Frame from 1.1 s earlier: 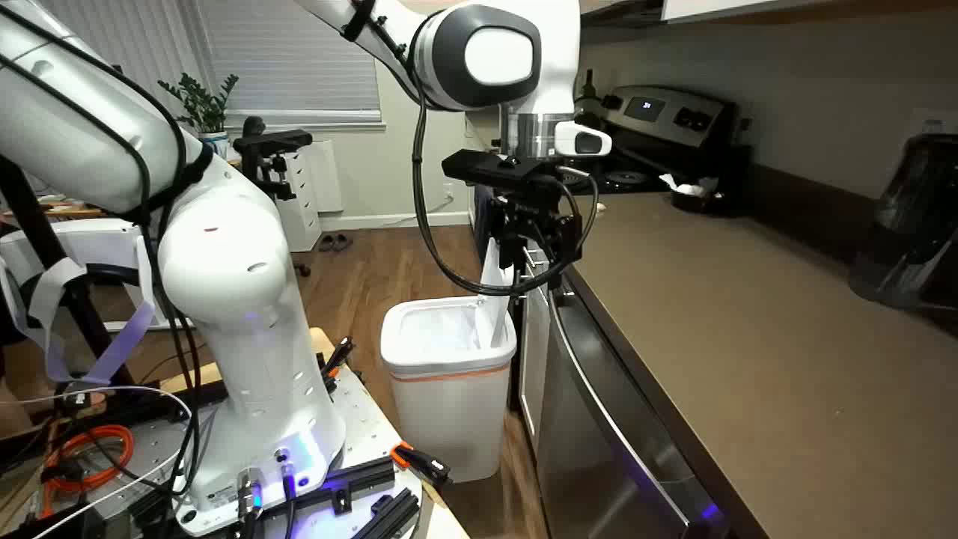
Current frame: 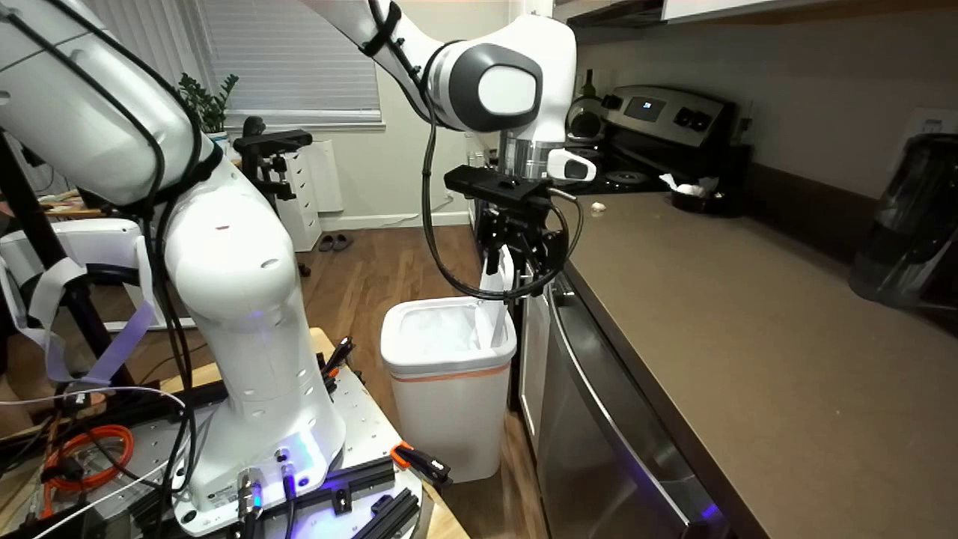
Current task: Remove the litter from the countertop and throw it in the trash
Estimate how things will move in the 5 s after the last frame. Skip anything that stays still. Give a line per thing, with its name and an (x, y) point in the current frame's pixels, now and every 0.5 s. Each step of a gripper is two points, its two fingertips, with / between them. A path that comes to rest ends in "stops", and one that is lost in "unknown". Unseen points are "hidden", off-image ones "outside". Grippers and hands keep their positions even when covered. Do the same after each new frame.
gripper: (535, 295)/(494, 276) (552, 247)/(511, 237) (560, 246)/(523, 240) (577, 220)/(543, 214) (574, 183)/(541, 180) (564, 179)/(532, 177) (578, 181)/(546, 180) (605, 196)/(573, 195) (616, 207)/(590, 205) stops

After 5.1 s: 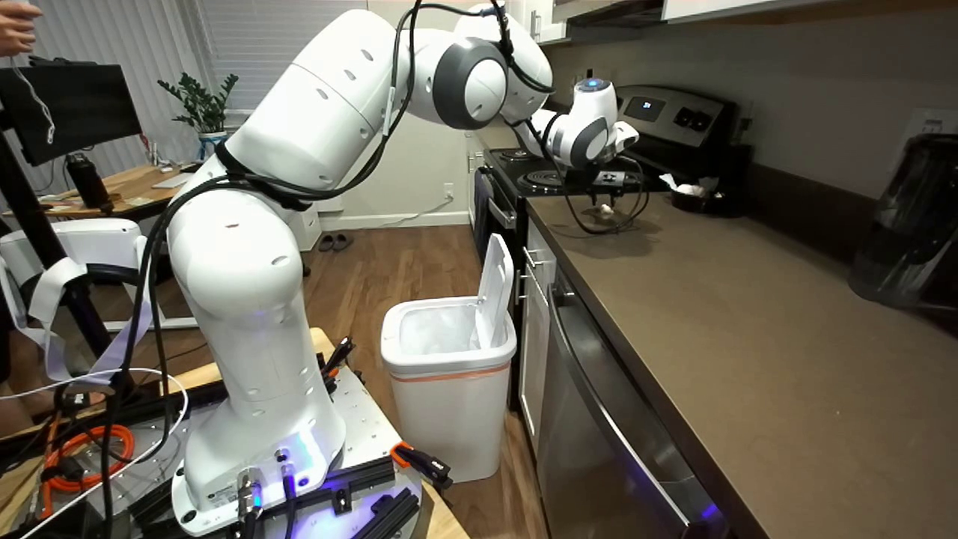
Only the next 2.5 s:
small crumpled white paper: (605, 208) (605, 208) (602, 207) (597, 203) (572, 171) (521, 157)
gripper: (612, 205)/(596, 203) (617, 211)/(590, 208) (607, 209)/(596, 208) (603, 206)/(595, 205) (576, 173)/(568, 173) (524, 164)/(517, 164)

